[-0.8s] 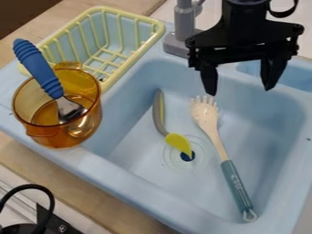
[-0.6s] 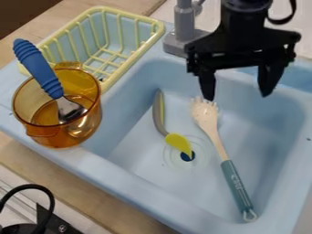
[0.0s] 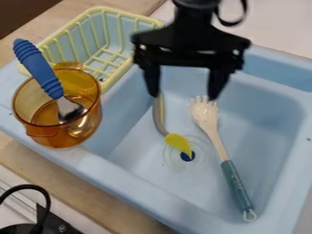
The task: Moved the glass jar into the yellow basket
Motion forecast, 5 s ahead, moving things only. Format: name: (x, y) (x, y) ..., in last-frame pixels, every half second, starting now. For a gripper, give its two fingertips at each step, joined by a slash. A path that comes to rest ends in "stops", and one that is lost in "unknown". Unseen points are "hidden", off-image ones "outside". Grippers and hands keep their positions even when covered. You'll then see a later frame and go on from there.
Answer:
amber glass jar: (58, 107) (58, 107) (58, 107) (58, 107) (56, 107) (57, 102) (65, 76) (74, 66) (84, 57) (97, 41) (106, 35)
blue-handled metal spoon: (49, 84) (49, 84) (49, 84) (49, 84) (49, 83) (51, 77) (58, 58) (71, 46) (80, 39) (92, 25) (99, 20)
black robot gripper: (155, 96)/(211, 100) (104, 96)/(162, 101) (72, 96)/(130, 101) (77, 100)/(125, 102) (89, 108)/(110, 111) (93, 104)/(103, 107) (97, 70)/(107, 72) (105, 61)/(116, 62) (113, 52)/(124, 53) (124, 36)/(134, 37) (131, 29)/(139, 30)

